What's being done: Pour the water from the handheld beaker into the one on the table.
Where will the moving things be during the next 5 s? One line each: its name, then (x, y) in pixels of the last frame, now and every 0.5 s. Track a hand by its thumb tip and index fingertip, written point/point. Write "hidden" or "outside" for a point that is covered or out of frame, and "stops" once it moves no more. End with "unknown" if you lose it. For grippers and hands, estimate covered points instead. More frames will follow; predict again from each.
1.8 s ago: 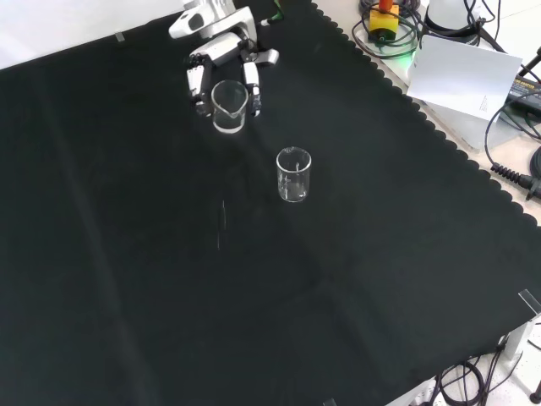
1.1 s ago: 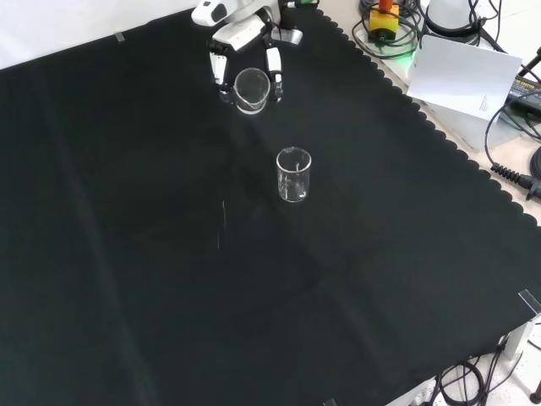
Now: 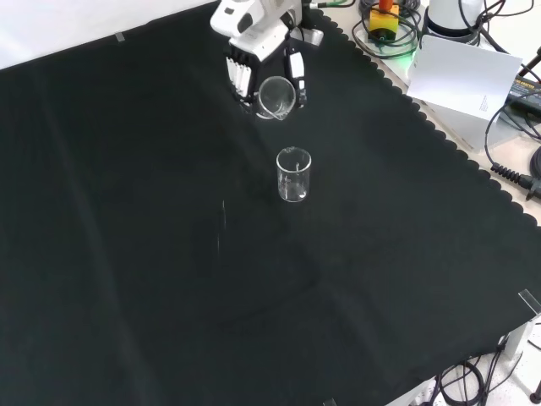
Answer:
clear glass beaker: (275, 98) (290, 113) (283, 114) (283, 113) (286, 116) (288, 120) (290, 123) stops
white five-fingered robot hand: (301, 102)/(251, 107) (314, 114)/(265, 124) (308, 113)/(260, 120) (309, 111)/(261, 121) (311, 115)/(264, 126) (313, 119)/(266, 131) (315, 122)/(268, 135) (316, 121)/(268, 136) (316, 120)/(268, 137) stops

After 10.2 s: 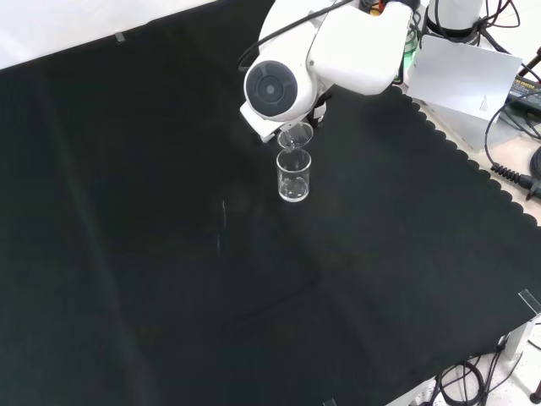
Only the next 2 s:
clear glass beaker: (293, 124) (293, 122) (287, 119) (279, 117) (271, 115)
white five-fingered robot hand: (318, 124)/(270, 140) (319, 120)/(270, 137) (313, 117)/(264, 128) (303, 116)/(253, 124) (296, 118)/(244, 122)

